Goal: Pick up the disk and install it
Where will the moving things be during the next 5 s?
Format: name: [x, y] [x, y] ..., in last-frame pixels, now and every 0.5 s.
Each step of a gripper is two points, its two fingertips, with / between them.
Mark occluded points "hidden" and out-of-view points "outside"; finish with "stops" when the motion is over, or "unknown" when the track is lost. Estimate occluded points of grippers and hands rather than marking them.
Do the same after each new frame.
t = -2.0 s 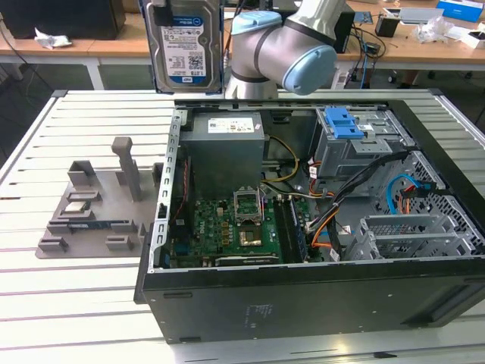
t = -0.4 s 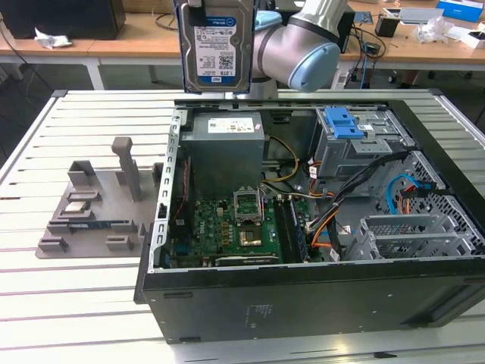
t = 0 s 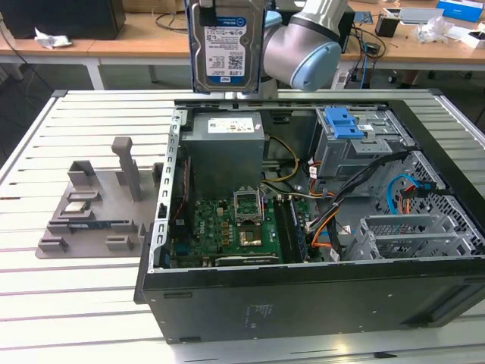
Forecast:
hard disk in blue caddy: [227, 39] [235, 39] [244, 39] [253, 41] [257, 43] [260, 44] [261, 45] [264, 45] [266, 46] [268, 47] [270, 49]
black two-finger gripper: [208, 25]/[209, 19] [217, 25]/[218, 19] [226, 25]/[226, 19] [236, 28]/[236, 21] [242, 29]/[242, 23] [244, 30]/[244, 24] [246, 31]/[246, 25] [248, 31]/[248, 25] [250, 32]/[250, 26] [253, 33]/[252, 27] [255, 34]/[254, 28]

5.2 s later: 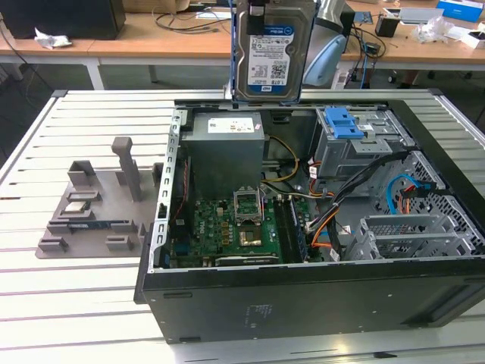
hard disk in blue caddy: [271, 49] [273, 53] [274, 56] [276, 59] [277, 61] [278, 64] [279, 67] [280, 69] [281, 71] [281, 74] [282, 76]
black two-finger gripper: [255, 34]/[255, 28] [256, 38]/[256, 31] [257, 41]/[257, 35] [258, 45]/[258, 38] [259, 48]/[258, 41] [260, 51]/[259, 44] [260, 53]/[259, 47] [261, 56]/[260, 49] [262, 58]/[261, 52] [262, 61]/[262, 54] [263, 63]/[262, 56]

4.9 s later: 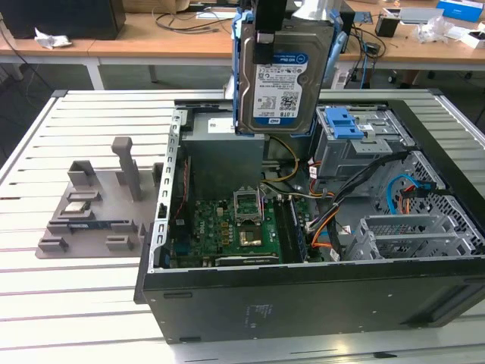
hard disk in blue caddy: [282, 76] [283, 78] [284, 80] [285, 83] [287, 89] [289, 95] [292, 102] [294, 110] [297, 117] [300, 126] [310, 134]
black two-finger gripper: [263, 63]/[262, 56] [263, 65]/[263, 58] [264, 67]/[263, 60] [264, 71]/[264, 64] [266, 77]/[266, 69] [268, 83]/[267, 76] [270, 91]/[269, 83] [272, 99]/[270, 90] [274, 108]/[272, 98] [276, 117]/[275, 108] [287, 126]/[285, 116]

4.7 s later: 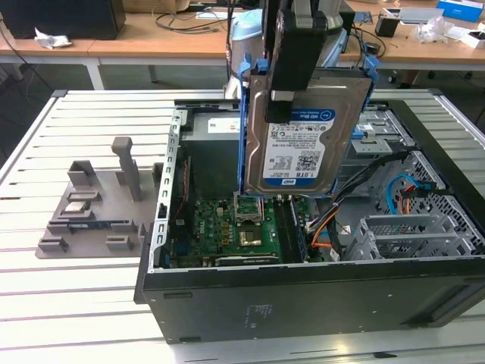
hard disk in blue caddy: [301, 130] [316, 136] [331, 143] [346, 149] [360, 152] [372, 152] [384, 152] [396, 153] [408, 156] [420, 159] [433, 162]
black two-finger gripper: [277, 121]/[276, 111] [293, 129]/[291, 119] [309, 137]/[306, 126] [326, 144]/[321, 133] [340, 147]/[336, 136] [355, 148]/[349, 136] [369, 148]/[363, 137] [383, 149]/[376, 138] [397, 153]/[390, 141] [411, 156]/[403, 144] [427, 159]/[418, 148]

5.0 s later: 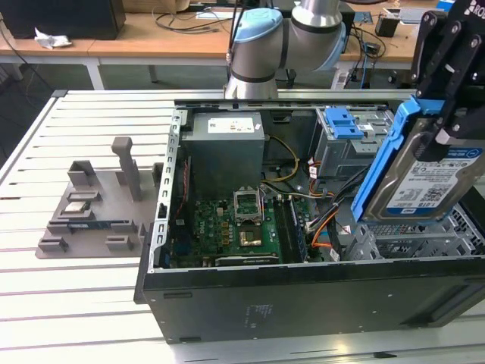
hard disk in blue caddy: [433, 162] [446, 164] [451, 164] [452, 164] [452, 164] [451, 166] [449, 171] [446, 175] [443, 180] [440, 184] [437, 189]
black two-finger gripper: [427, 159]/[418, 148] [441, 161]/[432, 149] [446, 161]/[437, 150] [448, 162]/[439, 150] [448, 162]/[439, 150] [447, 163]/[438, 152] [444, 168]/[435, 156] [441, 172]/[433, 161] [439, 177]/[431, 166] [436, 181]/[428, 170] [432, 187]/[425, 176]

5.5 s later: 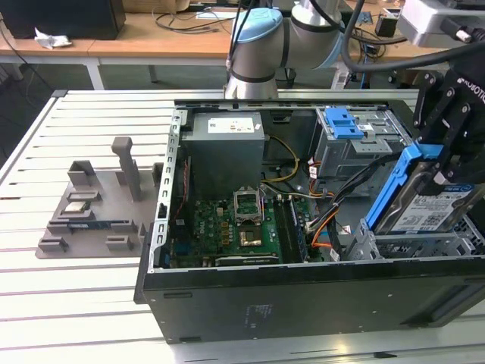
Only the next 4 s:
hard disk in blue caddy: [433, 196] [430, 198] [413, 224] [396, 247] stops
black two-finger gripper: [427, 194]/[421, 183] [425, 197]/[418, 186] [424, 201]/[414, 182] [423, 200]/[413, 182] [419, 197]/[416, 191] [420, 196]/[418, 191] [427, 195]/[425, 191] [435, 195]/[433, 191] [440, 194]/[438, 190]

